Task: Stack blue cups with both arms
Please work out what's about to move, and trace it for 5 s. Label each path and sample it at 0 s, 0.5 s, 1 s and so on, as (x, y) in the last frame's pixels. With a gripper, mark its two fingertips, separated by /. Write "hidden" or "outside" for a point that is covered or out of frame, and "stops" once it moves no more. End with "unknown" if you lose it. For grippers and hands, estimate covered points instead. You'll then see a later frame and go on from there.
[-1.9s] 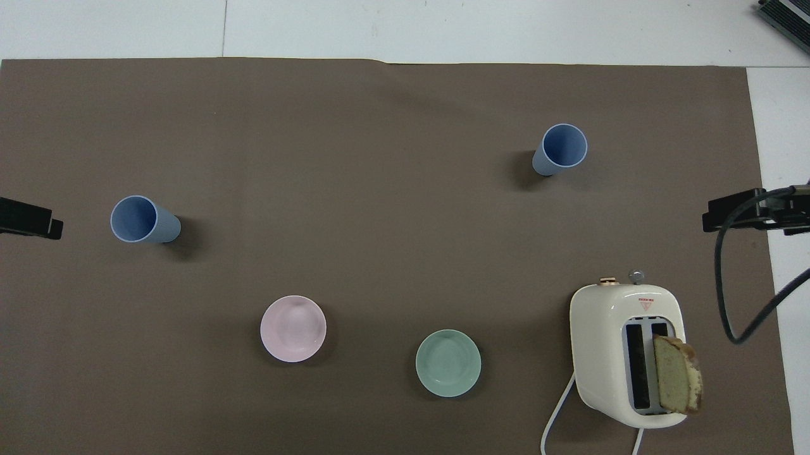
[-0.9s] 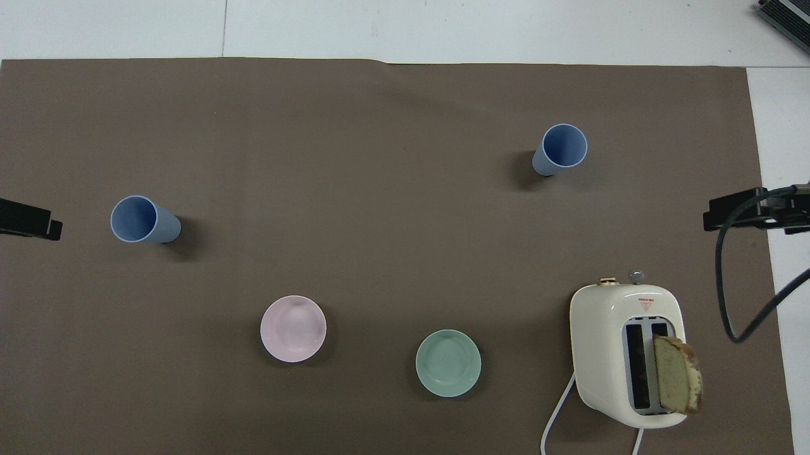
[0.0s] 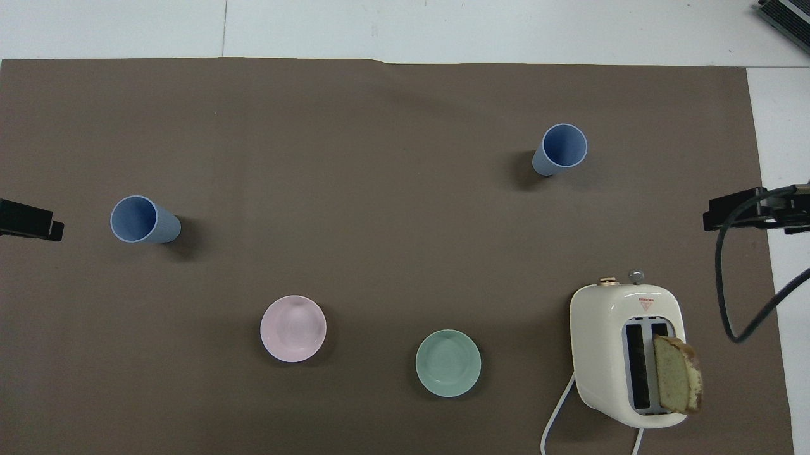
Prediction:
blue cup: (144, 220) (144, 220) (144, 220) (144, 220) (144, 220) (144, 220) (144, 220) (144, 220) (143, 224) (135, 214) (193, 188)
robot's left gripper: (53, 231)/outside (53, 231)/outside (53, 231)/outside (64, 228)/outside (74, 219)/(8, 221) (71, 216)/(11, 223) (115, 221)/(66, 232) (128, 221)/(84, 236) (127, 231)/(110, 236) (115, 224)/(112, 225) (156, 191)/(154, 192)
robot's right gripper: (784, 225)/(709, 222) (784, 225)/(709, 222) (784, 225)/(709, 222) (784, 225)/(709, 222) (784, 225)/(709, 222) (784, 225)/(709, 222) (784, 225)/(709, 222) (784, 225)/(709, 222) (787, 225)/(711, 222) (784, 219)/(708, 217) (751, 196)/(679, 196)

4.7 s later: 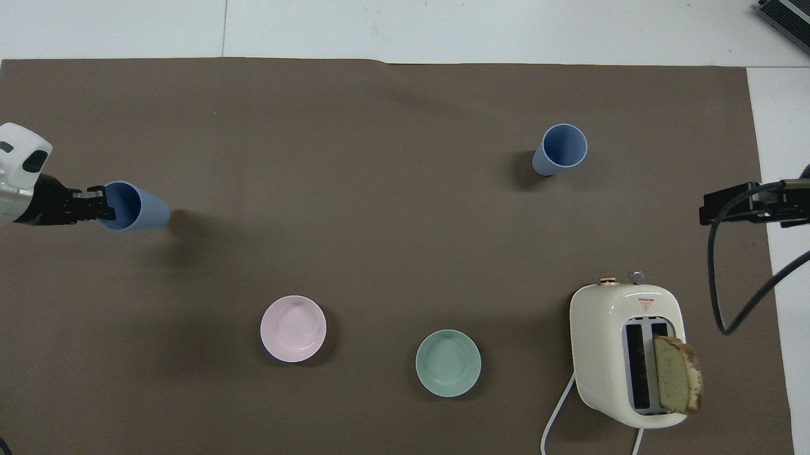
blue cup: (132, 207) (226, 179) (329, 189) (363, 192) (377, 202) stops
blue cup: (559, 149) (559, 149) (559, 149) (559, 149) (559, 149) (559, 149) (559, 149) (561, 145) (570, 131) (557, 128) (460, 160)
robot's left gripper: (108, 212)/(105, 212) (203, 188)/(201, 190) (316, 201)/(313, 202) (347, 202)/(345, 203) (359, 211)/(357, 212) (363, 207)/(344, 217) (304, 177)/(256, 195) (204, 195)/(149, 205) (130, 215)/(71, 215) (88, 211)/(20, 210) (53, 228)/outside
robot's right gripper: (779, 218)/(703, 215) (732, 180)/(662, 182) (691, 149)/(629, 151) (658, 135)/(604, 137) (631, 135)/(582, 137) (612, 137)/(566, 140) (605, 138)/(567, 140) (585, 140)/(582, 140) (593, 130)/(591, 130) (583, 123)/(580, 123) (484, 161)/(481, 161)

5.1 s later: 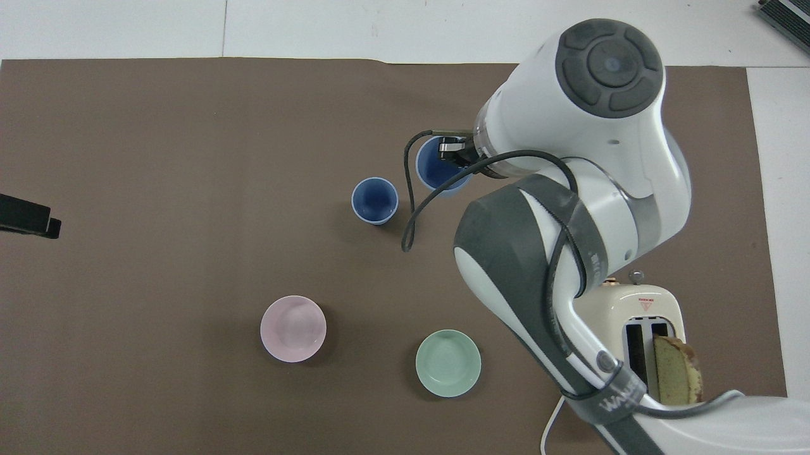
blue cup: (443, 166) (384, 186) (370, 187) (368, 191) (374, 189) (376, 192) stops
robot's left gripper: (49, 228)/outside (43, 242)/outside (53, 246)/outside stops
robot's right gripper: (470, 168)/(467, 167) (413, 189)/(410, 188) (389, 189)/(386, 188) (395, 191)/(392, 190) (402, 187)/(399, 187) (401, 193)/(398, 193) (424, 191)/(388, 185) (565, 180)/(504, 171) (739, 205)/(664, 201) (758, 211)/(678, 207) (760, 212)/(680, 208)

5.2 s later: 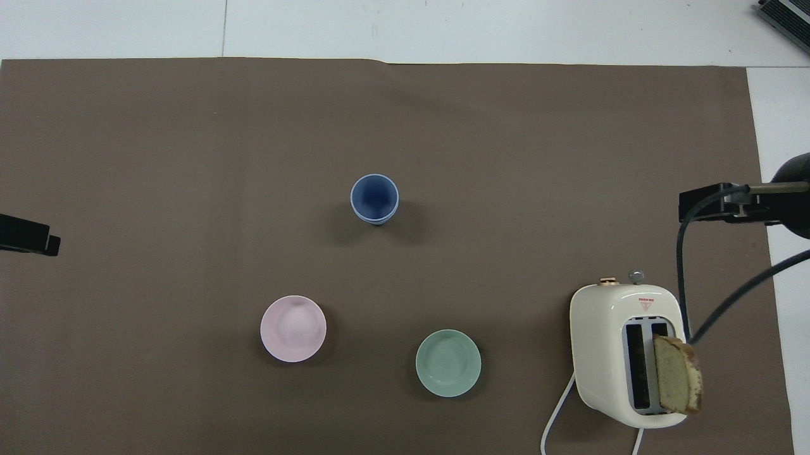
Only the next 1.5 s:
robot's right gripper: (766, 216)/(686, 214) (790, 220)/(708, 215) (782, 220)/(702, 217) (772, 230)/(694, 226)

